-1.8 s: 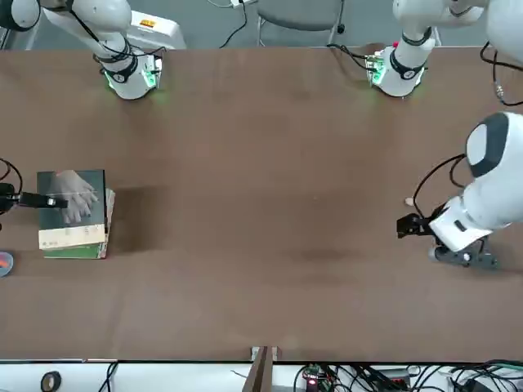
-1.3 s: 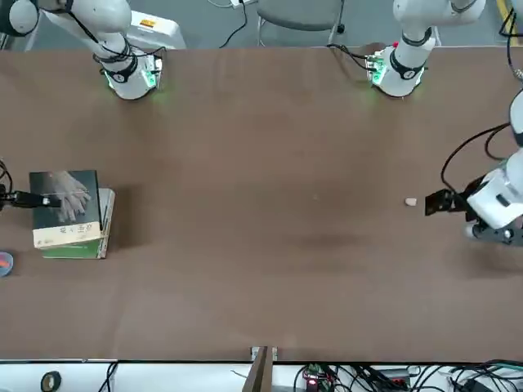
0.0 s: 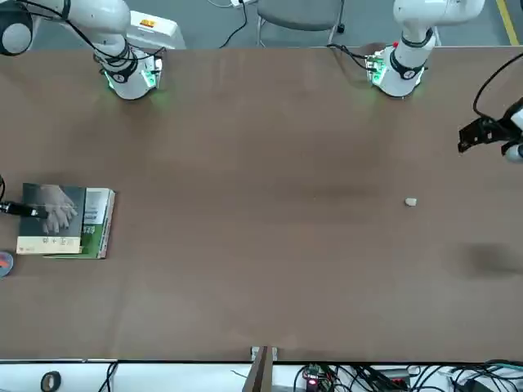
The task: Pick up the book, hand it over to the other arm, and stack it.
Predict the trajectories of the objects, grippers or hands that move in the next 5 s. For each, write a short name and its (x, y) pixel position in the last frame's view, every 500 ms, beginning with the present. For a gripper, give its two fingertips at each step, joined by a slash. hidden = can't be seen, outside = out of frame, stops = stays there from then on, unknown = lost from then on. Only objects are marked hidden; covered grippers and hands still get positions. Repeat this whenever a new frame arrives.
dark book with hands on the cover: (51, 219) (54, 220) (61, 219) (62, 217) (65, 217) (66, 216) (67, 217) (68, 218) (69, 220) stops
left gripper: (48, 215)/(48, 217) (52, 216)/(52, 218) (57, 215)/(57, 218) (59, 212)/(59, 216) (62, 212)/(62, 215) (63, 212)/(63, 215) (63, 213)/(63, 216) stops
right gripper: (459, 131)/(459, 152) (464, 112)/(464, 133) (463, 102)/(464, 123) (467, 103)/(467, 123) stops

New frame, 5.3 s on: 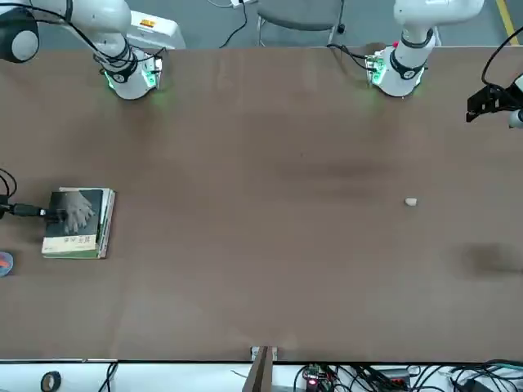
left gripper: (65, 214)/(65, 219) (50, 212)/(52, 216) (43, 214)/(44, 218) (43, 216)/(43, 220) (54, 221)/(55, 227) (58, 216)/(59, 225) (47, 203)/(49, 215) (26, 183)/(28, 200) (20, 176)/(21, 194) (17, 172)/(19, 191) (24, 171)/(25, 190)
right gripper: (468, 100)/(467, 122) (468, 100)/(467, 122) (468, 100)/(467, 122) (468, 100)/(467, 122) (473, 97)/(473, 121) (482, 102)/(481, 127) (486, 104)/(486, 129) (488, 104)/(487, 129) (491, 104)/(490, 129) (494, 103)/(492, 129) (495, 99)/(494, 125)

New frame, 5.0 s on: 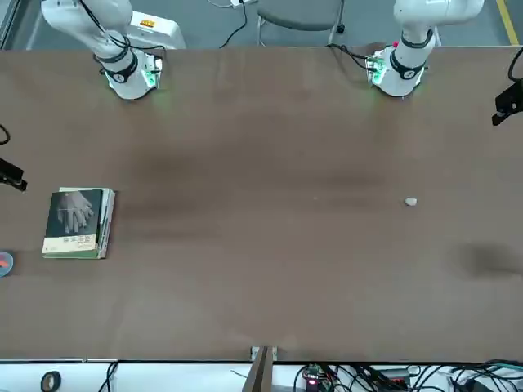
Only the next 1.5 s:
left gripper: (24, 171)/(25, 190) (34, 167)/(35, 186) (33, 164)/(34, 183) (34, 159)/(36, 178)

